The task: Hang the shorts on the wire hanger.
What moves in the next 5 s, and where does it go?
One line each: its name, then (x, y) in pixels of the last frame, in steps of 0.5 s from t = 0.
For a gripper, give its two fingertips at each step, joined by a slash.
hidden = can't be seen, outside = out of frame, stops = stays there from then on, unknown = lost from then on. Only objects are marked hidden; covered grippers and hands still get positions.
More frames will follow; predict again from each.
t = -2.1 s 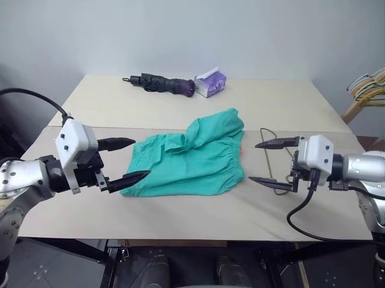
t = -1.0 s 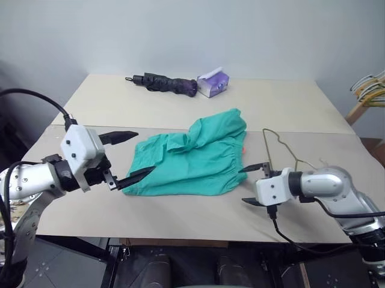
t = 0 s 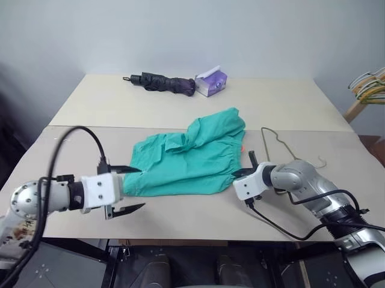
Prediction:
teal shorts: (190, 160) (190, 160) (190, 160) (190, 159) (190, 151) (190, 119) (191, 45) (191, 112) (185, 147) (183, 169) (185, 178)
olive wire hanger: (284, 158) (284, 158) (284, 158) (284, 158) (284, 158) (285, 158) (287, 155) (276, 152) (270, 153) (273, 154) (275, 153)
left gripper: (142, 171)/(146, 203) (141, 184)/(137, 213) (138, 181)/(135, 204) (136, 183)/(135, 193) (140, 155)/(140, 158) (148, 113)/(148, 117) outside (138, 104)/(138, 108) (137, 191)/(136, 196) (139, 223)/(134, 233) (144, 180)/(143, 205)
right gripper: (232, 173)/(234, 179) (231, 173)/(233, 176) (231, 171)/(233, 175) (230, 170)/(232, 174) (231, 145)/(233, 149) (233, 113)/(233, 117) outside (249, 103)/(248, 107) (237, 158)/(239, 162) (241, 181)/(244, 189) (267, 177)/(265, 185)

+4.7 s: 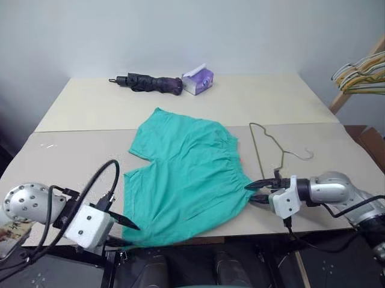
teal shorts: (183, 176) (186, 179) (186, 179) (186, 179) (181, 181) (178, 182) (176, 182) (176, 181) (180, 180) (183, 179) (184, 178)
olive wire hanger: (273, 154) (276, 153) (276, 153) (277, 151) (242, 122) (222, 111) (212, 113) (208, 117) (209, 123) (209, 128) (235, 135)
left gripper: (141, 230)/(134, 244) (146, 147)/(149, 180) (161, 141)/(166, 172) (173, 130)/(180, 160) (169, 109)/(179, 135) (172, 115)/(179, 133) (179, 138)/(181, 145) (178, 147)/(178, 150) (174, 148)/(174, 151) (170, 149)/(170, 151) (162, 132)/(165, 148)
right gripper: (244, 187)/(248, 199) (282, 170)/(276, 176) (281, 170)/(278, 174) (281, 169)/(281, 171) (267, 128)/(267, 131) (256, 111)/(256, 114) (248, 110)/(248, 113) (242, 116)/(243, 121) (239, 130)/(240, 139) (235, 146)/(235, 152) (255, 163)/(255, 168)

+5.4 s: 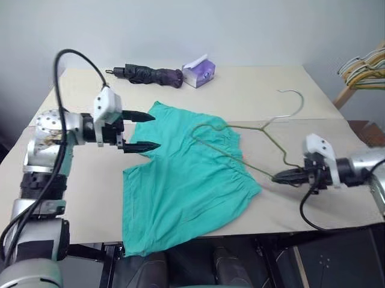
teal shorts: (185, 178) (185, 178) (185, 178) (185, 178) (186, 177) (188, 174) (189, 171) (188, 172) (186, 176) (183, 179) (181, 180)
olive wire hanger: (256, 140) (279, 154) (287, 159) (284, 156) (269, 154) (261, 142) (253, 129) (231, 127) (212, 131) (208, 128) (204, 125)
left gripper: (156, 119)/(161, 145) (161, 128)/(163, 157) (163, 133)/(164, 163) (162, 134)/(162, 164) (161, 134)/(162, 165) (159, 132)/(162, 162) (158, 129)/(161, 160) (164, 118)/(166, 149) (173, 129)/(172, 149) (172, 142)/(172, 146) (166, 142)/(166, 146)
right gripper: (271, 178)/(271, 180) (287, 193)/(288, 195) (293, 197)/(293, 199) (292, 195)/(292, 197) (280, 190)/(281, 191) (276, 174)/(277, 176) (272, 159)/(272, 161) (260, 147)/(260, 149) (247, 144)/(247, 147) (246, 142)/(245, 148) (259, 143)/(253, 159)

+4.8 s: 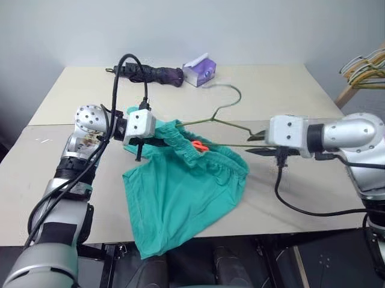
teal shorts: (182, 180) (179, 181) (177, 181) (177, 181) (179, 181) (183, 180) (189, 180) (196, 178) (206, 171) (217, 164) (217, 164)
olive wire hanger: (207, 127) (200, 122) (201, 119) (199, 118) (198, 117) (192, 121) (187, 136) (188, 142) (201, 128) (214, 115) (215, 115)
left gripper: (169, 141)/(169, 145) (162, 144)/(162, 148) (164, 144)/(164, 148) (164, 145)/(164, 149) (163, 145)/(163, 149) (157, 147)/(157, 151) (147, 151)/(147, 156) (147, 152)/(147, 156) (158, 145)/(158, 149) (170, 138)/(170, 142) (171, 138)/(171, 142)
right gripper: (247, 140)/(245, 151) (277, 148)/(265, 171) (237, 167)/(231, 179) (236, 171)/(226, 186) (232, 169)/(223, 180) (234, 164)/(232, 167) (241, 155)/(239, 158) (250, 143)/(247, 148) (263, 120)/(258, 132) (282, 86)/(275, 106) (266, 104)/(261, 124)

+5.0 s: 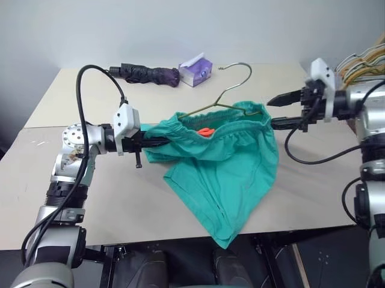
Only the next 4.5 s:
teal shorts: (217, 164) (212, 164) (215, 166) (219, 169) (238, 162) (283, 151) (323, 140) (352, 141) (353, 148) (347, 156)
olive wire hanger: (215, 115) (215, 118) (228, 119) (242, 120) (276, 116) (337, 115) (380, 110) hidden hidden hidden
left gripper: (171, 138)/(171, 142) (172, 140)/(172, 143) (163, 122)/(168, 135) (153, 104)/(165, 126) (160, 81)/(176, 105) (184, 67)/(199, 90) (197, 57)/(213, 79) (194, 54)/(211, 78) (193, 59)/(212, 85) (189, 65)/(208, 90)
right gripper: (266, 104)/(261, 124) (250, 105)/(242, 134) (254, 124)/(249, 142) (258, 142)/(255, 150) (280, 145)/(278, 148) (327, 139)/(325, 142) (362, 128)/(360, 131) outside outside outside

